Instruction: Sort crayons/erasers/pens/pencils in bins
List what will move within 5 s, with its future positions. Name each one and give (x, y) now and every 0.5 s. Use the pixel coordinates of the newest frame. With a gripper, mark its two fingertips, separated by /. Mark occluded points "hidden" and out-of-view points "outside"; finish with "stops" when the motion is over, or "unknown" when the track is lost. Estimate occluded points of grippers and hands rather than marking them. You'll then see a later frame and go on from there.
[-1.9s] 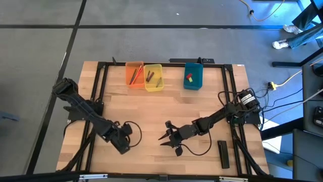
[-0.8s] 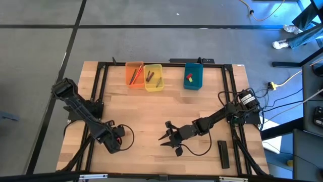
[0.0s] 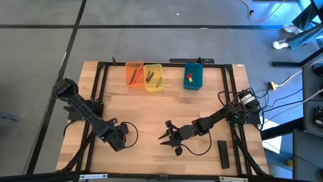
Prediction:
robot's left gripper: (121, 134)/(122, 137) (119, 135)/(120, 138) (116, 133)/(118, 138) (117, 134)/(119, 138) (119, 133)/(120, 137) (121, 133)/(122, 137) (133, 133)/(134, 137) (143, 132)/(143, 136) (127, 129)/(129, 133) (117, 131)/(119, 134) (118, 135)/(119, 139)

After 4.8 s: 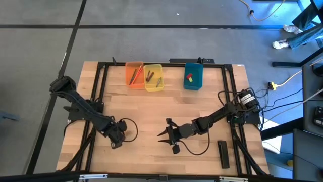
pink eraser: hidden hidden (118, 136) (118, 137) (121, 136) (128, 135) (139, 137) (144, 135) hidden hidden hidden
robot's left gripper: (117, 133)/(118, 137) (118, 134)/(119, 138) (117, 133)/(118, 139) (116, 133)/(117, 137) (120, 135)/(121, 138) (127, 134)/(127, 137) (141, 136)/(141, 139) (143, 135)/(143, 137) (146, 135)/(145, 138) (151, 120)/(152, 124) (157, 103)/(157, 108)
robot's right gripper: (158, 141)/(157, 136) (159, 141)/(157, 136) (159, 141)/(158, 136) (158, 141)/(157, 136) (158, 139)/(157, 134) (158, 139)/(157, 134) (156, 143)/(153, 137) (146, 140)/(142, 134) (144, 136)/(144, 134) (158, 115)/(158, 114) (185, 80)/(186, 79)

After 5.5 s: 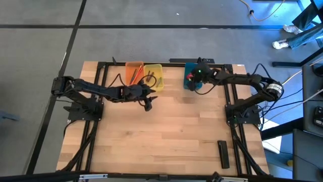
pink eraser: (190, 77) (191, 74) (190, 77) (189, 81) (188, 85) stops
robot's left gripper: (156, 92)/(158, 97) (152, 79)/(155, 84) (149, 73)/(151, 78) (138, 74)/(139, 77) (127, 78)/(128, 80) (118, 80)/(118, 80) (119, 82)/(119, 82) (121, 85)/(121, 85) (122, 90)/(122, 90) (125, 92)/(125, 92) (126, 94)/(126, 94)
robot's right gripper: (190, 78)/(192, 76) (188, 75)/(192, 71) (186, 77)/(189, 73) (188, 83)/(188, 83) (196, 92)/(196, 92) (206, 98)/(206, 98) (205, 106)/(205, 106) (212, 113)/(211, 113) (213, 113)/(213, 113) (213, 115)/(213, 115) (209, 112)/(209, 111)

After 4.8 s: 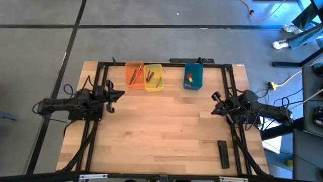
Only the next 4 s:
robot's left gripper: (125, 92)/(125, 92) (129, 99)/(129, 99) stops
robot's right gripper: (212, 114)/(212, 113) (204, 107)/(204, 107) stops

